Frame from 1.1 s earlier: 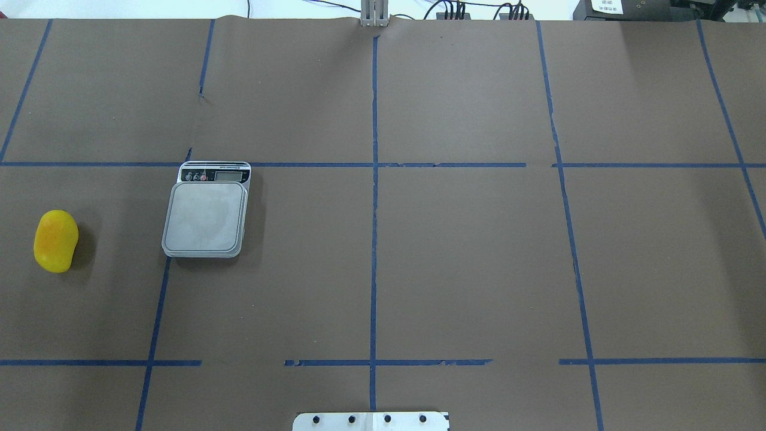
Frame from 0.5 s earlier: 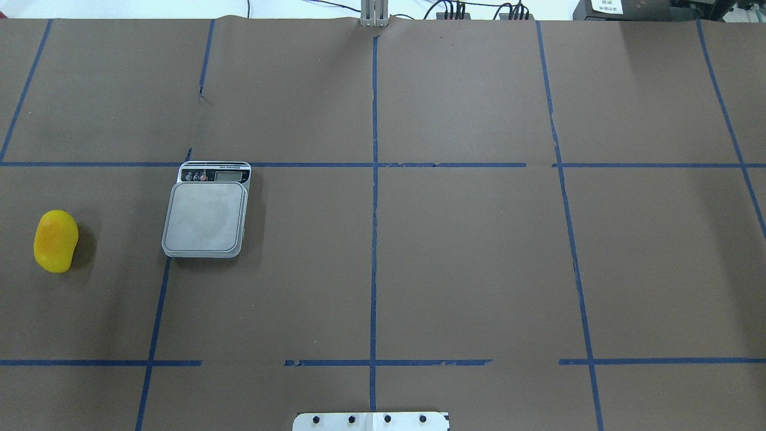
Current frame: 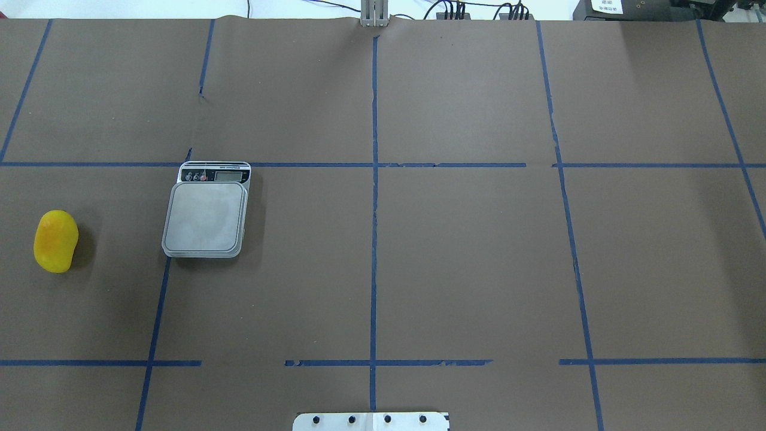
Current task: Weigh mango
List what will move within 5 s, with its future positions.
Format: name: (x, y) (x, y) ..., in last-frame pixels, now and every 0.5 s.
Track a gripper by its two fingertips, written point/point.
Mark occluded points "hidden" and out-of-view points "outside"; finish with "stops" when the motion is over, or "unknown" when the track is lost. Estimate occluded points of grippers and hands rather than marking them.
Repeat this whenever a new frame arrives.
yellow mango: (55, 241) (55, 241) (55, 241) (54, 242) (53, 241) (61, 220) (113, 208) (174, 200) (197, 199) stops
robot's left gripper: outside (1, 197)/(48, 192) (33, 224)/(79, 219) (25, 239)/(72, 234) (36, 241)/(69, 238) (40, 224)/(73, 223) (116, 172)/(149, 170) (177, 190)/(208, 188) (176, 194)/(212, 193) (136, 153)/(184, 152) outside/(43, 92)

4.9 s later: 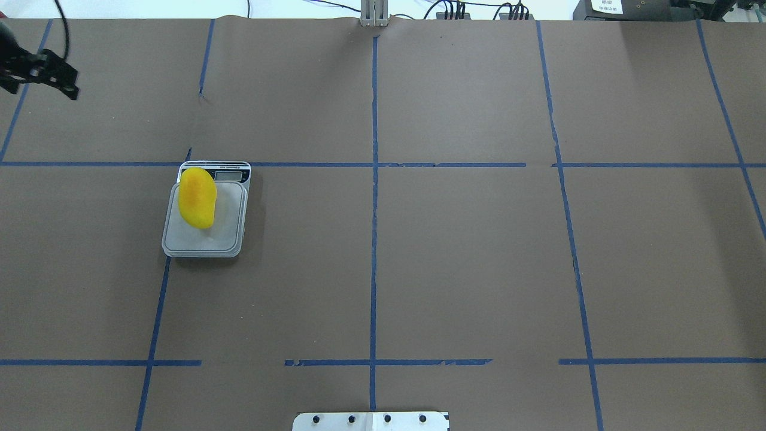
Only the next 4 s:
robot's left gripper: (22, 91)/(77, 97) outside outside outside outside outside stops

